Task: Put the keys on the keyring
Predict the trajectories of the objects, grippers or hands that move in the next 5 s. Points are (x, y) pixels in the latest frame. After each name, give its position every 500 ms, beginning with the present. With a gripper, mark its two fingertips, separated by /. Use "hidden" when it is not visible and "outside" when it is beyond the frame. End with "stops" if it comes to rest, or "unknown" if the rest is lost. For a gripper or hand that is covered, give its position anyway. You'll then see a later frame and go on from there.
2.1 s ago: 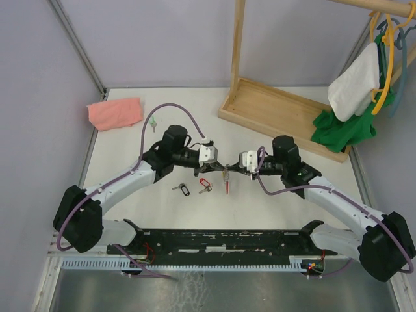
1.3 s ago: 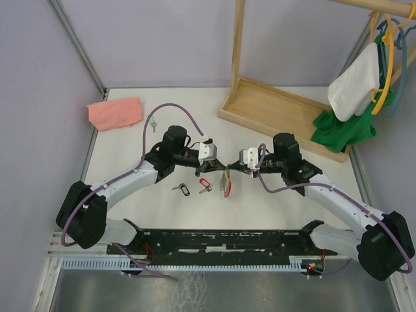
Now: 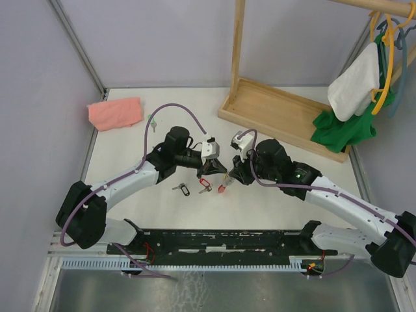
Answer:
robot's left gripper: (227, 172)/(227, 172) (227, 172)/(227, 172) (229, 170)/(229, 170) (231, 169)/(231, 169) (232, 168)/(232, 168) (231, 169)/(231, 169) (230, 169)/(230, 169) (229, 169)/(229, 169) (227, 167)/(227, 167) (224, 165)/(226, 169) (218, 159)/(222, 165)
robot's right gripper: (230, 173)/(232, 170) (229, 172)/(232, 170) (230, 177)/(234, 173) (229, 175)/(233, 170) (232, 169)/(233, 168) (234, 171)/(234, 171) (232, 176)/(233, 174) (233, 172)/(233, 172) (232, 171)/(232, 171) (230, 167)/(230, 167) (232, 164)/(232, 164)

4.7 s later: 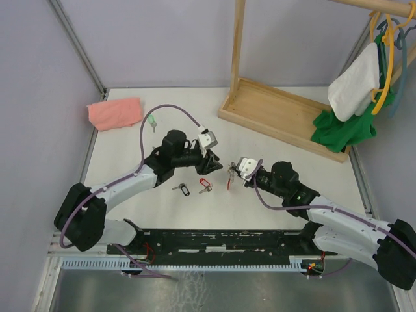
metal keyring holder with red handle: (231, 177) (230, 176) (230, 175) (231, 177) (230, 176) (227, 174) (225, 172) (224, 171) (224, 175) stops
robot's left gripper: (220, 160)/(222, 166) (220, 161)/(224, 167) (226, 168)/(231, 174) (229, 174)/(229, 174) (226, 176)/(226, 176) (223, 174)/(223, 174) (223, 172)/(223, 172) (222, 171)/(222, 171) (223, 170)/(223, 170) (222, 170)/(224, 173) (213, 166)/(218, 174)
robot's right gripper: (232, 167)/(232, 167) (233, 163)/(233, 163) (232, 164)/(232, 164) (230, 166)/(230, 166) (235, 165)/(238, 161) (232, 162)/(235, 161) (228, 165)/(230, 164) (226, 163)/(228, 162) (225, 162)/(226, 162) (228, 164)/(228, 164) (230, 162)/(230, 162)

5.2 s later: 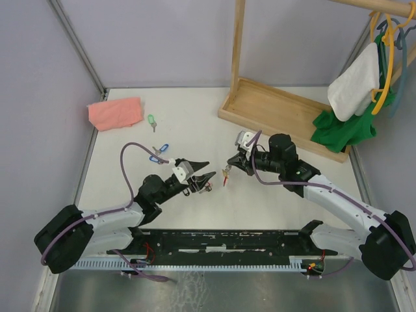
metal keyring holder with red handle: (226, 175) (224, 174) (216, 176) (216, 178) (218, 180) stops
key with yellow tag: (224, 174) (220, 175) (216, 177) (215, 179) stops
robot's left gripper: (210, 162)/(215, 171) (213, 160)/(216, 169) (214, 162)/(216, 170) (211, 163)/(212, 170) (214, 164)/(215, 170) (216, 166)/(216, 170) (218, 169)/(218, 169) (215, 167)/(215, 167) (217, 174)/(217, 174) (218, 173)/(218, 173) (213, 168)/(214, 173)
robot's right gripper: (228, 161)/(228, 161) (221, 163)/(221, 163) (218, 164)/(218, 164) (218, 167)/(218, 167) (217, 169)/(217, 169) (217, 168)/(217, 168) (217, 168)/(217, 168) (221, 172)/(221, 167) (222, 176)/(221, 170) (220, 172)/(220, 172) (218, 169)/(218, 169)

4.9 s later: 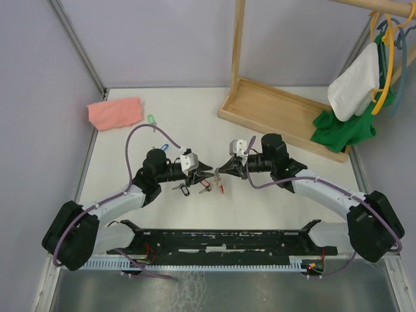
metal keyring holder with red handle: (219, 181) (217, 180) (217, 181) (219, 181) (220, 184) (222, 188) (221, 187) (221, 185) (222, 186) (223, 186) (228, 184)
key with yellow tag: (217, 182) (215, 181) (214, 180) (216, 182) (219, 185) (220, 190) (219, 188) (219, 187) (221, 188) (222, 188) (227, 186)
robot's left gripper: (213, 169)/(214, 174) (214, 167)/(215, 171) (216, 169)/(216, 171) (216, 170)/(216, 171) (218, 174)/(218, 174) (220, 178)/(220, 178) (219, 177)/(219, 177) (219, 177)/(219, 177) (219, 178)/(219, 178) (218, 178)/(218, 178) (209, 170)/(213, 178)
robot's right gripper: (219, 170)/(219, 170) (218, 169)/(218, 169) (217, 167)/(217, 167) (217, 168)/(217, 168) (220, 175)/(220, 173) (227, 180)/(226, 173) (225, 179)/(225, 173) (223, 178)/(223, 174) (221, 178)/(221, 176) (220, 177)/(220, 177) (230, 173)/(230, 173)

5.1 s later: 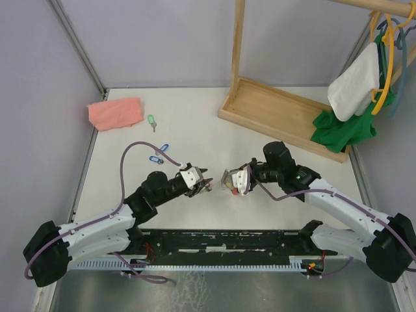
robot's left gripper: (208, 170)/(212, 177) (197, 178)/(205, 181) (181, 183)/(189, 184) (184, 181)/(189, 182) (184, 183)/(187, 185) (186, 180)/(186, 180) (191, 178)/(191, 178) stops
robot's right gripper: (230, 172)/(230, 172) (233, 172)/(233, 172) (232, 175)/(232, 175) (232, 176)/(232, 176) (231, 177)/(231, 177) (231, 177)/(231, 177) (231, 178)/(231, 178) stops

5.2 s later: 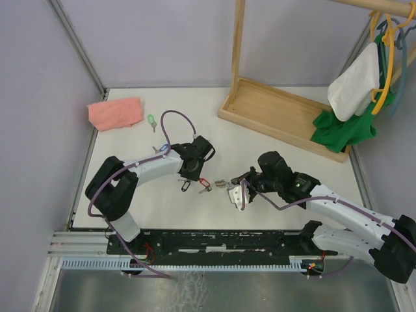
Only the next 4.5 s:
key with black tag: (185, 185) (184, 185) (182, 185) (184, 185) (186, 186) (186, 186) (187, 185) (187, 185) (188, 182) (195, 174)
robot's left gripper: (190, 178)/(194, 179) (189, 180)/(192, 182) (189, 179)/(189, 179) (190, 177)/(190, 177) (193, 177)/(193, 177) (191, 177)/(191, 177) (191, 174)/(193, 175) (190, 178)/(191, 178) (192, 178)/(192, 178) (195, 166)/(195, 166)

